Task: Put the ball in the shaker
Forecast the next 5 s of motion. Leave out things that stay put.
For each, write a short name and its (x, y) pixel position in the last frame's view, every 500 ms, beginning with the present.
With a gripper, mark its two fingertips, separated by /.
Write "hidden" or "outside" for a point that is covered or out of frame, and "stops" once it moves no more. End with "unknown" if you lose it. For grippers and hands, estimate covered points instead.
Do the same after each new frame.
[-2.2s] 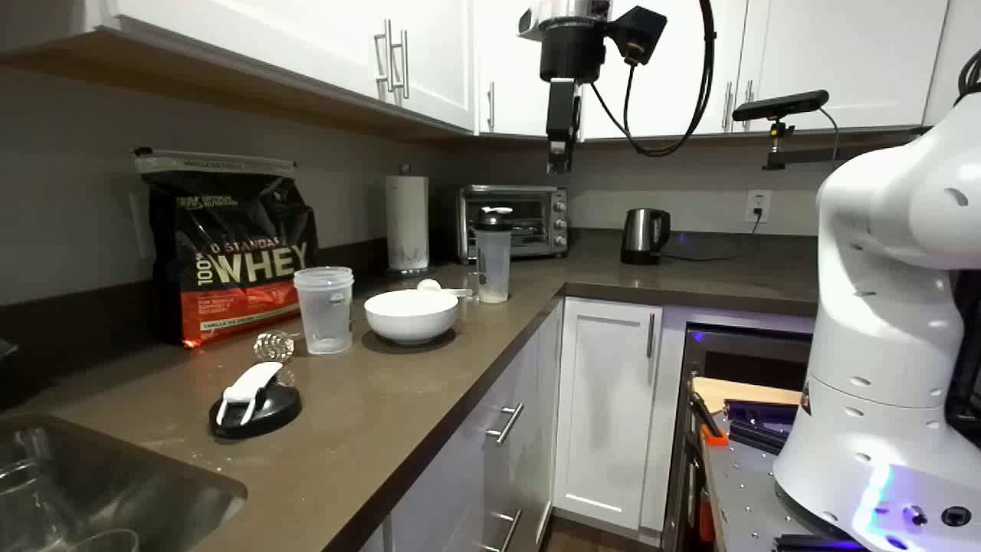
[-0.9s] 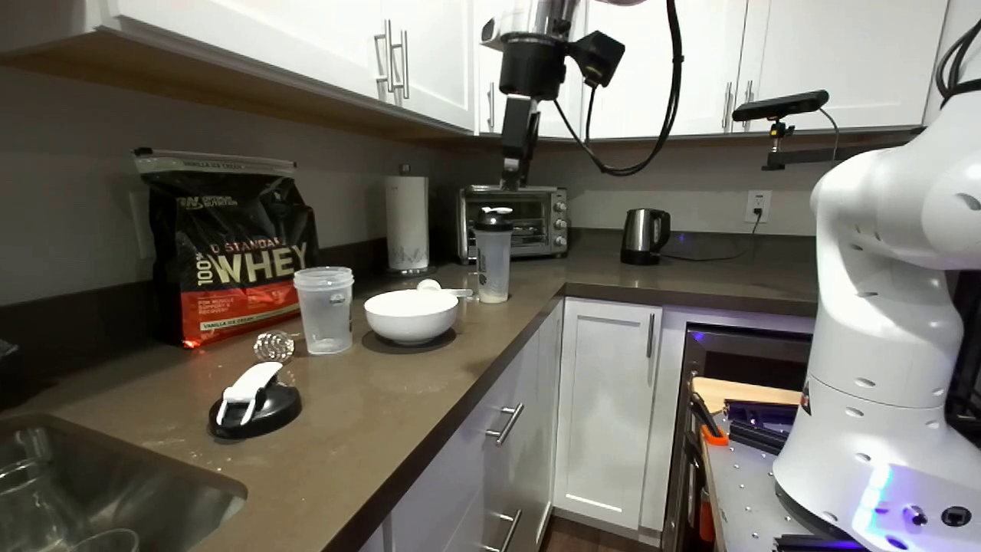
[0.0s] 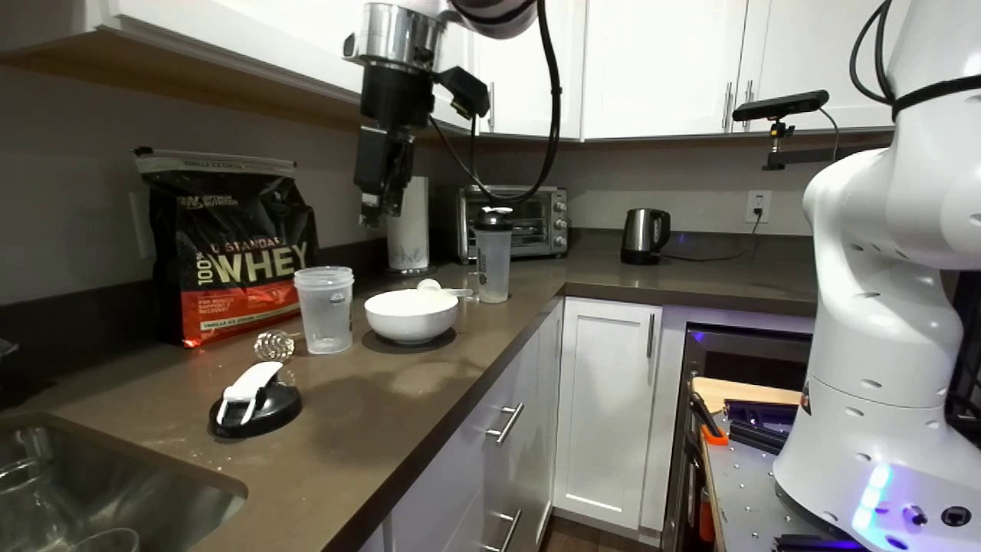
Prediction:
gripper: (392, 216)/(372, 227) (332, 231)/(302, 244) (295, 256)/(260, 271) (291, 259)/(255, 274) (279, 267)/(241, 283) (261, 285)/(221, 305) (265, 300)/(229, 328) (260, 302)/(225, 336) (264, 304)/(233, 339) (270, 303)/(237, 341) (272, 307)/(244, 342)

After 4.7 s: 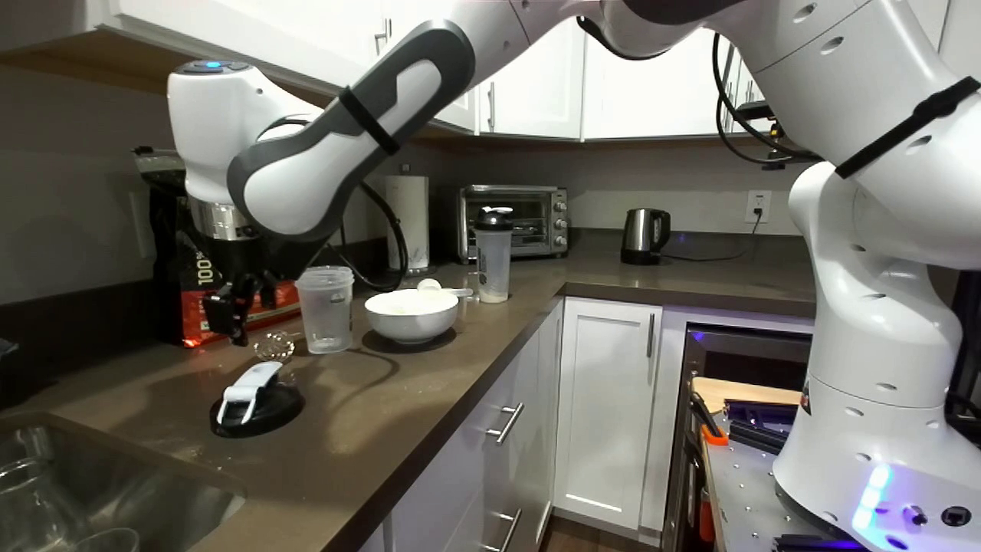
gripper: (269, 307)/(241, 342) (274, 306)/(246, 343) (284, 316)/(258, 353) (288, 323)/(264, 359) (289, 329)/(268, 362) (288, 331)/(268, 361) (287, 333)/(269, 361) (287, 330)/(265, 364) (284, 338)/(268, 361) (288, 327)/(262, 366) (281, 320)/(251, 361)

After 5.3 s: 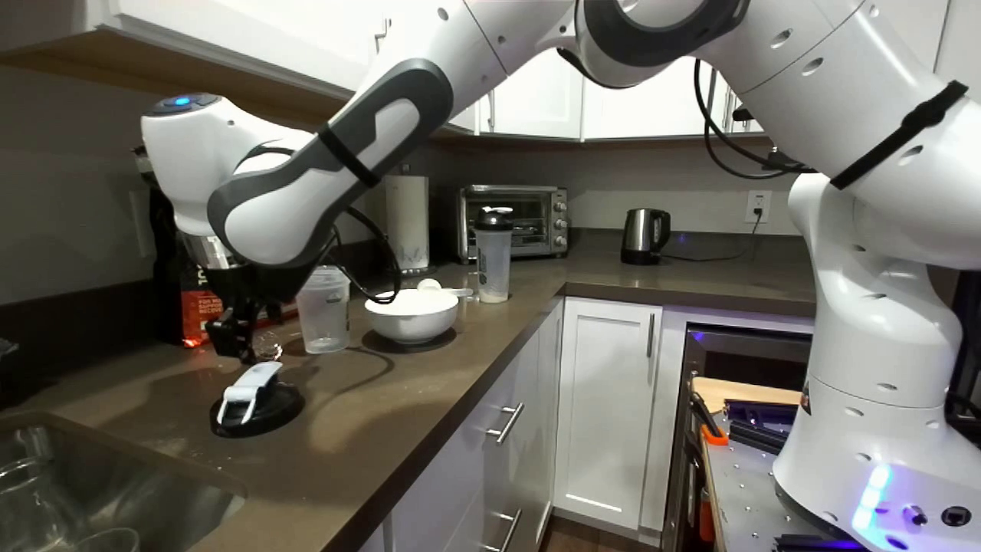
wire whisk ball: (264, 348) (264, 348) (264, 348) (263, 348) (260, 347) (259, 346) (259, 342) (263, 338) (274, 328) (282, 315) (287, 299)
gripper: (278, 323)/(251, 360) (277, 328)/(254, 361) (276, 330)/(252, 363) (270, 335)/(250, 362) (264, 336)/(249, 356) (265, 335)/(249, 356) (264, 331)/(249, 351) (267, 323)/(252, 341) (278, 316)/(264, 333) (287, 302)/(272, 318) (290, 284)/(275, 299)

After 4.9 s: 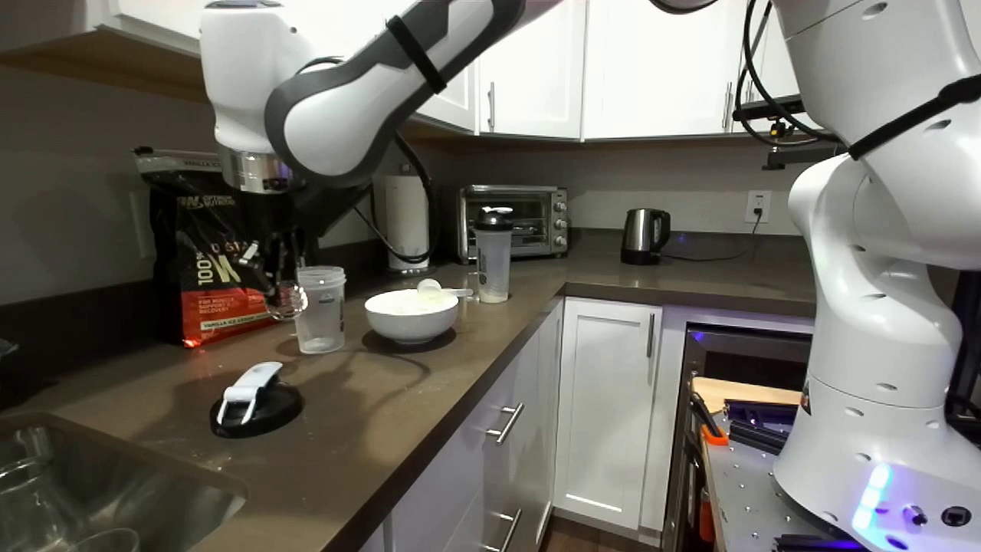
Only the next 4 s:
wire whisk ball: (287, 302) (287, 281) (294, 267) (301, 257) (306, 255) (310, 256) (318, 321) (319, 333) (319, 333)
gripper: (290, 287)/(275, 302) (291, 267)/(275, 281) (298, 253)/(282, 266) (306, 243)/(290, 254) (314, 241)/(299, 251) (319, 240)/(300, 253) (325, 232)/(288, 256) (316, 227)/(277, 250) (319, 223)/(277, 242)

